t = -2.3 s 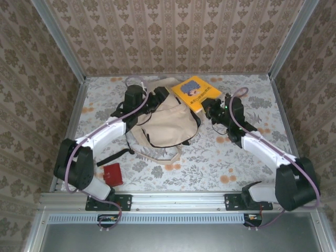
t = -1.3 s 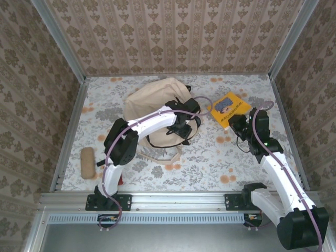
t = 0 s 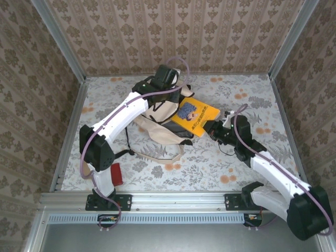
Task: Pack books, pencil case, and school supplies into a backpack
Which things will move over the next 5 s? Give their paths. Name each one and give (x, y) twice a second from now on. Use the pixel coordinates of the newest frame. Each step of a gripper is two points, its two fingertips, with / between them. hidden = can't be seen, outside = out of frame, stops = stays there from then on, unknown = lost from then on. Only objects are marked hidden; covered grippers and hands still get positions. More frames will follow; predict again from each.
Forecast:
yellow book: (195, 117) (177, 109) (166, 107) (165, 107) hidden hidden hidden hidden hidden hidden hidden
robot's left gripper: (176, 91)/(176, 91) (176, 90)/(176, 90) (171, 87)/(171, 87) (170, 87)/(170, 87) (173, 97)/(183, 96) (132, 127)/(140, 121) (141, 127)/(147, 122) (148, 125)/(153, 122) (153, 128)/(157, 125) (157, 124)/(158, 123) (157, 121)/(157, 121)
robot's right gripper: (202, 124)/(203, 125) (183, 114)/(184, 115) (168, 106)/(169, 107) (172, 107)/(178, 116) (203, 122)/(212, 130) (195, 125)/(206, 130) (182, 126)/(190, 129) (192, 114)/(194, 115) (192, 114)/(203, 117) (185, 122)/(195, 123) (162, 133)/(170, 131)

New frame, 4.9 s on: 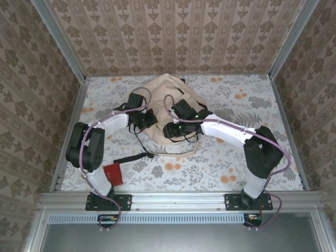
robot's left gripper: (157, 121)/(157, 121) (158, 120)/(158, 120) (158, 120)/(158, 120) (157, 118)/(157, 118) (154, 119)/(154, 119) (140, 129)/(148, 122) (155, 136)/(160, 129) (158, 141)/(163, 133) (160, 146)/(164, 139) (162, 137)/(162, 137) (158, 136)/(158, 136)
robot's right gripper: (165, 132)/(173, 130) (162, 132)/(168, 130) (167, 130)/(169, 129) (175, 131)/(175, 131) (190, 130)/(190, 130) (167, 126)/(167, 126) (162, 128)/(163, 128) (173, 132)/(173, 132) (174, 132)/(174, 132) (178, 132)/(178, 132) (189, 126)/(189, 126)

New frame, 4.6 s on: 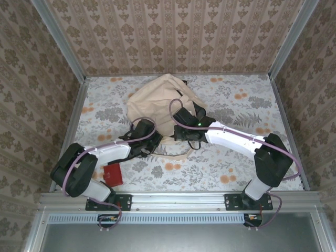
beige backpack: (165, 110) (164, 110) (159, 109) (156, 110) (156, 110) (155, 111) (155, 111) (153, 112) (151, 112) stops
robot's left gripper: (162, 137)/(162, 137) (156, 135)/(156, 135) (136, 130)/(137, 129) (133, 137)/(140, 126) (141, 130)/(143, 127) (139, 133)/(140, 132) (139, 132)/(139, 131) (134, 134)/(134, 133) (121, 138)/(127, 129) (143, 143)/(151, 132) (149, 136)/(151, 132)
robot's right gripper: (180, 131)/(180, 131) (193, 124)/(193, 124) (180, 126)/(180, 125) (158, 122)/(158, 122) (160, 129)/(160, 129) (176, 127)/(176, 127) (182, 116)/(183, 116) (184, 110)/(185, 110) (173, 118)/(174, 118) (165, 123)/(166, 123) (169, 124)/(169, 124)

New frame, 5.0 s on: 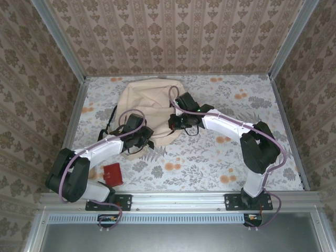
robot's left gripper: (149, 136)/(151, 132) (147, 135)/(147, 135) (145, 135)/(145, 135) (140, 133)/(140, 133) (136, 137)/(138, 134) (140, 128)/(152, 125) (160, 131)/(170, 134) (162, 136)/(168, 138) (163, 140)/(165, 140) (166, 140)/(166, 140) (165, 139)/(169, 140)
robot's right gripper: (169, 124)/(170, 124) (179, 119)/(179, 119) (177, 116)/(178, 116) (178, 118)/(178, 118) (173, 120)/(173, 120) (175, 120)/(175, 120) (174, 121)/(174, 121) (175, 122)/(176, 122) (175, 125)/(176, 126) (179, 121)/(179, 121) (179, 119)/(179, 119)

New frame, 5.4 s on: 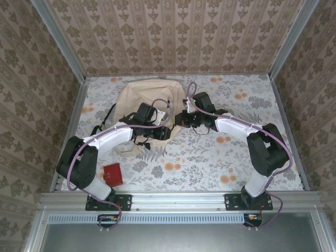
beige backpack: (149, 112) (149, 112) (149, 112) (149, 113) (150, 114) (155, 115) (172, 119) (175, 120) (176, 121) (175, 122) (173, 123)
robot's left gripper: (165, 132)/(171, 134) (166, 131)/(173, 135) (170, 133)/(170, 134) (170, 135)/(170, 135) (169, 137)/(169, 137) (166, 124)/(175, 128) (152, 116)/(165, 116) (161, 109)/(173, 108) (186, 107)/(193, 105) (192, 107)/(197, 105) (192, 109)/(197, 107)
robot's right gripper: (173, 121)/(173, 121) (172, 122)/(173, 122) (175, 116)/(175, 116) (177, 113)/(177, 113) (181, 107)/(181, 107) (192, 111)/(192, 111) (214, 113)/(221, 116) (198, 104)/(209, 106) (204, 103)/(212, 108) (200, 113)/(205, 116) (199, 115)/(202, 117)

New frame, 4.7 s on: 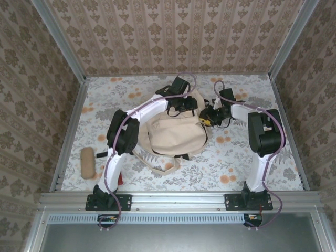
robot's left gripper: (192, 107)/(197, 106) (195, 109)/(197, 108) (192, 111)/(192, 111) (185, 107)/(192, 105) (192, 109)/(199, 110) (191, 111)/(197, 112) (194, 110)/(194, 110) (187, 107)/(187, 107) (188, 107)/(188, 107) (180, 113)/(180, 113) (152, 117)/(152, 117)
robot's right gripper: (199, 117)/(203, 120) (199, 115)/(202, 117) (200, 113)/(203, 115) (199, 110)/(204, 113) (208, 112)/(212, 115) (210, 113)/(214, 116) (210, 112)/(214, 115) (197, 111)/(203, 115) (192, 109)/(197, 112) (196, 112)/(197, 112) (200, 113)/(200, 113)

